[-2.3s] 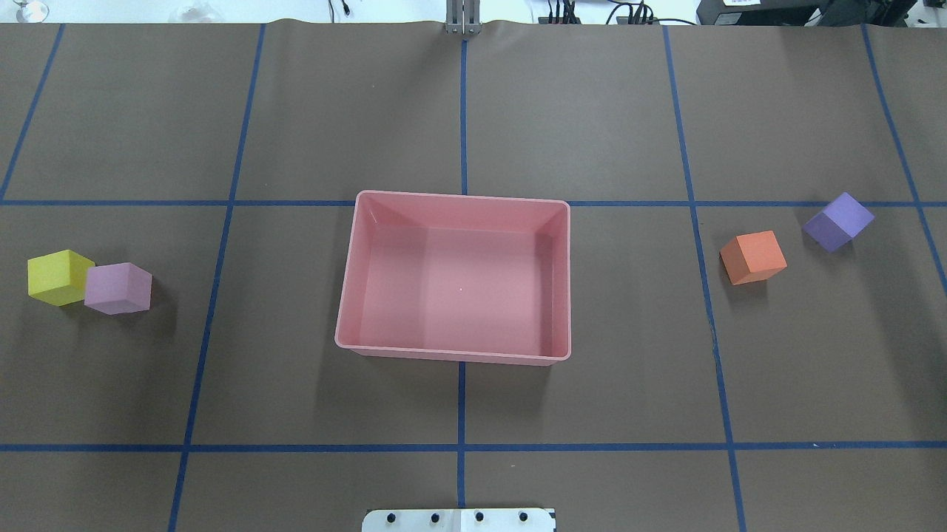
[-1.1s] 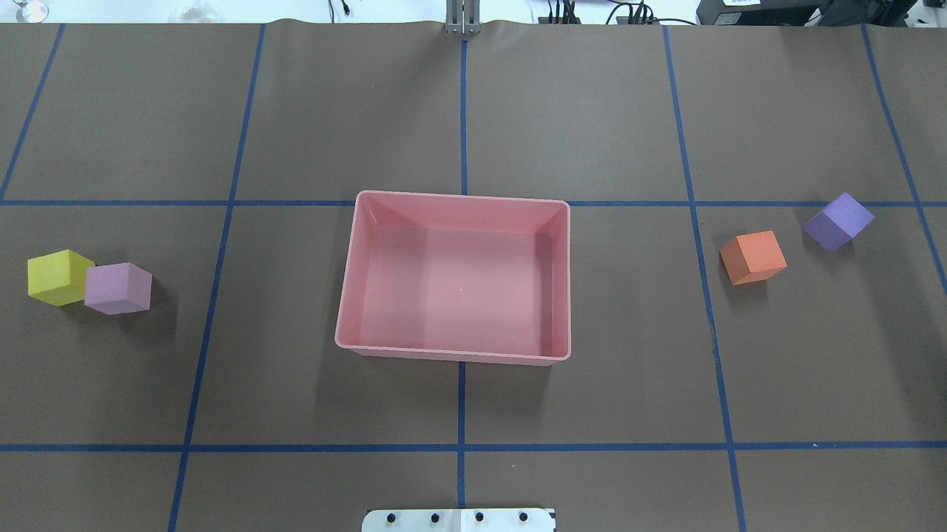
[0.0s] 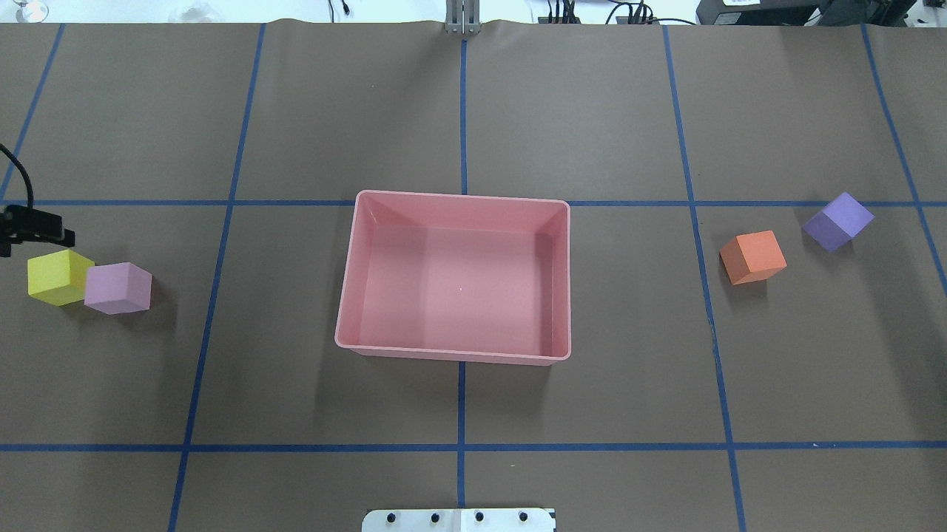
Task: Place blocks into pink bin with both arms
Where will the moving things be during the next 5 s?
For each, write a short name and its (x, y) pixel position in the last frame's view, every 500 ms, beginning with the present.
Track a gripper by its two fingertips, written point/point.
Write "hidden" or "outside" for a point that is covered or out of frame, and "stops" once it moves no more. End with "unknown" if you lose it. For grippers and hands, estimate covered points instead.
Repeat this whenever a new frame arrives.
light pink block: (118, 288) (118, 288) (118, 288) (118, 288) (118, 288) (118, 288) (118, 288) (114, 280) (109, 270) (92, 238) (104, 193)
robot's left gripper: (12, 249)/(71, 240) (75, 296)/(134, 289) (77, 313)/(136, 307) (79, 316)/(138, 310) (87, 312)/(145, 307) (86, 313)/(144, 307) (84, 308)/(142, 303) (92, 297)/(150, 292) (99, 287)/(145, 282) (66, 244)/(105, 238) (71, 186)/(112, 176)

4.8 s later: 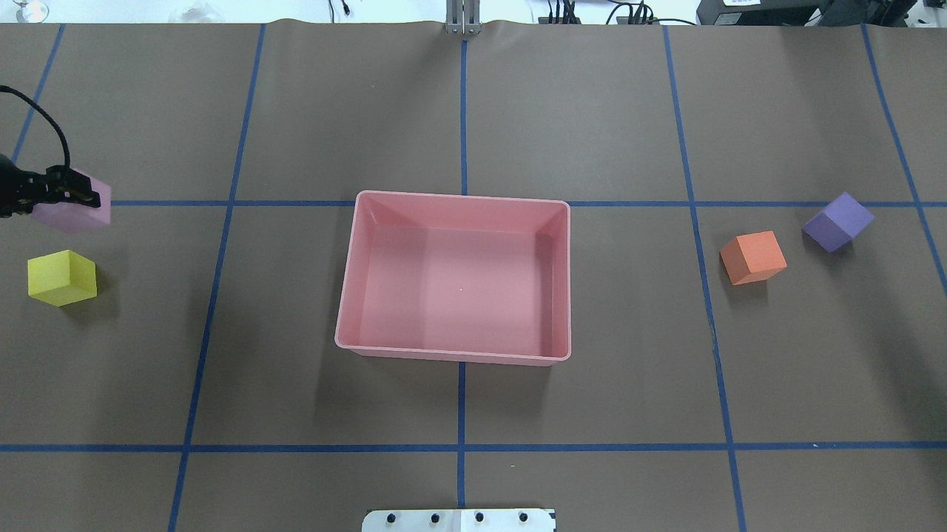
light pink block: (73, 202) (164, 175) (255, 159) (335, 171) (346, 177) (350, 181) (355, 186) (402, 230) (448, 284) (464, 294) (480, 304)
orange block: (753, 257) (753, 257) (753, 257) (753, 257) (753, 257) (753, 257) (753, 257) (753, 256) (751, 248) (674, 236) (596, 224)
robot's left gripper: (57, 208)/(97, 200) (114, 155)/(158, 142) (251, 163)/(294, 144) (315, 175)/(358, 156) (325, 180)/(368, 162) (330, 187)/(373, 169) (333, 188)/(375, 171) (385, 229)/(426, 211) (413, 266)/(465, 243) (368, 241)/(435, 226) (214, 188)/(284, 192)
robot's right gripper: outside (928, 170)/outside (787, 210)/(838, 207) (729, 247)/(779, 238) (733, 246)/(782, 237) (738, 248)/(787, 237) (729, 260)/(777, 248) (729, 259)/(772, 248) (739, 242)/(769, 235) (734, 167)/(767, 166) (631, 141)/(668, 144)

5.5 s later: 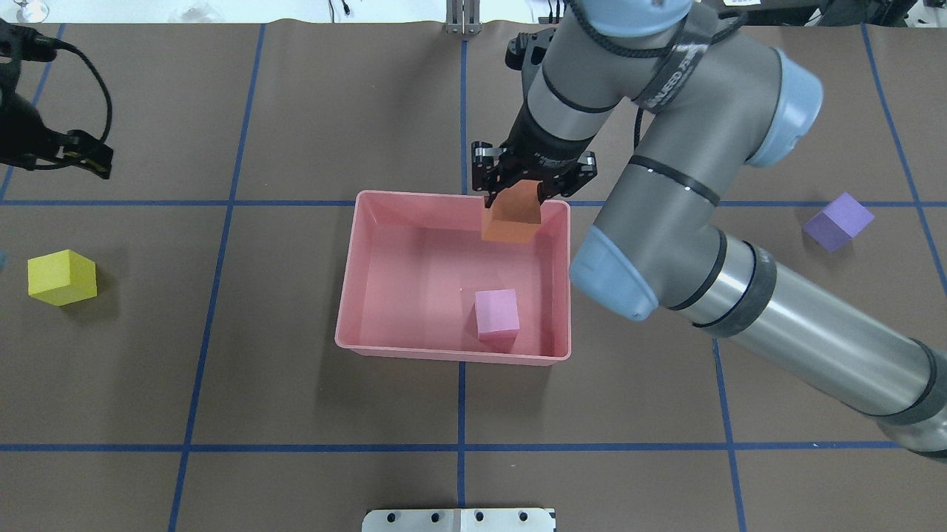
yellow block: (62, 278) (62, 278) (62, 278) (62, 278) (62, 278) (54, 272) (46, 266) (78, 235) (201, 209) (346, 259) (389, 297)
orange block: (512, 211) (455, 239) (440, 253) (439, 267) (432, 279) stops
robot's left gripper: (39, 163)/(109, 172) outside/(40, 181) outside/(54, 196) (24, 246)/(84, 237) (20, 262)/(80, 253) (24, 279)/(82, 272) (19, 280)/(59, 275) (35, 237)/(79, 228) (178, 203)/(218, 186) (346, 270)/(386, 253) (361, 298)/(416, 280)
robot's right gripper: (492, 202)/(533, 204) (426, 232)/(466, 231) (422, 245)/(460, 244) (421, 261)/(459, 259) (404, 262)/(463, 263) (407, 249)/(467, 251) (456, 184)/(516, 191) (615, 155)/(674, 150) (749, 179)/(801, 158) (808, 202)/(855, 174) (849, 212)/(887, 182)

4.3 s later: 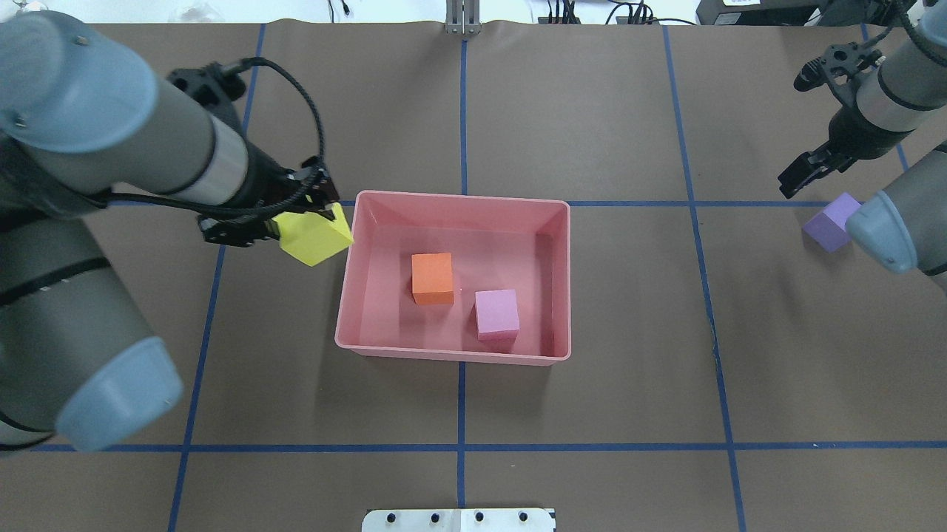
yellow block: (314, 233) (381, 287) (387, 301) stops
purple block: (839, 222) (839, 222) (838, 222) (835, 219) (835, 217) (836, 218) (834, 217) (823, 204) (778, 153) (658, 167) (566, 241)
robot's left gripper: (287, 236)/(327, 217) (364, 290)/(404, 275) (360, 303)/(426, 281) (360, 301)/(426, 280) (357, 300)/(423, 278) (358, 300)/(424, 279) (359, 300)/(425, 279) (358, 298)/(424, 276) (300, 265)/(373, 256) (152, 190)/(231, 194) (3, 162)/(82, 186)
robot's right gripper: (786, 193)/(835, 169) (832, 206)/(875, 176) (853, 219)/(889, 189) (838, 227)/(870, 198) (828, 228)/(858, 201) (828, 230)/(859, 203) (818, 238)/(848, 212) (827, 213)/(849, 196) (815, 132)/(844, 119) (630, 172)/(668, 169) (511, 266)/(550, 265)

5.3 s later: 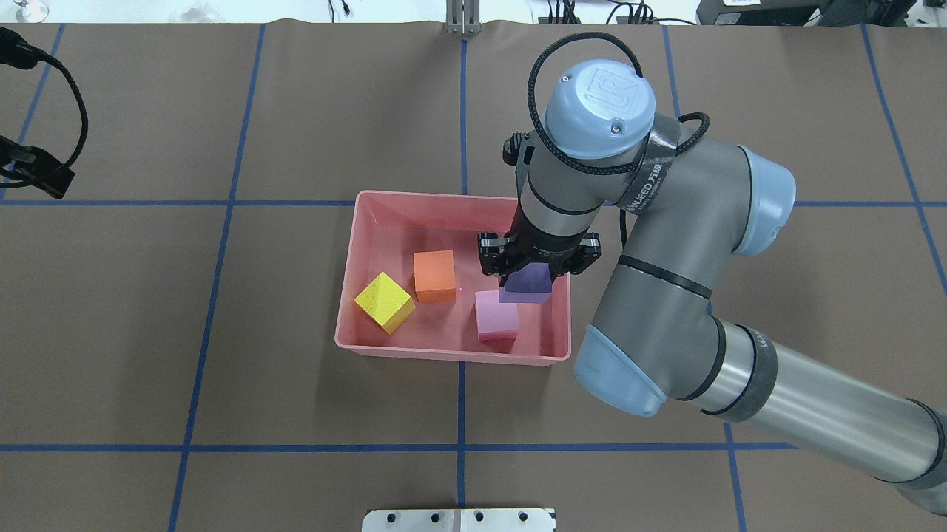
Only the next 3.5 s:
robot's left gripper: outside/(58, 190) outside/(31, 171) outside outside outside outside outside outside
robot's right gripper: (505, 280)/(546, 279) (549, 231)/(614, 234) (693, 169)/(765, 164) (917, 165)/outside outside outside outside outside

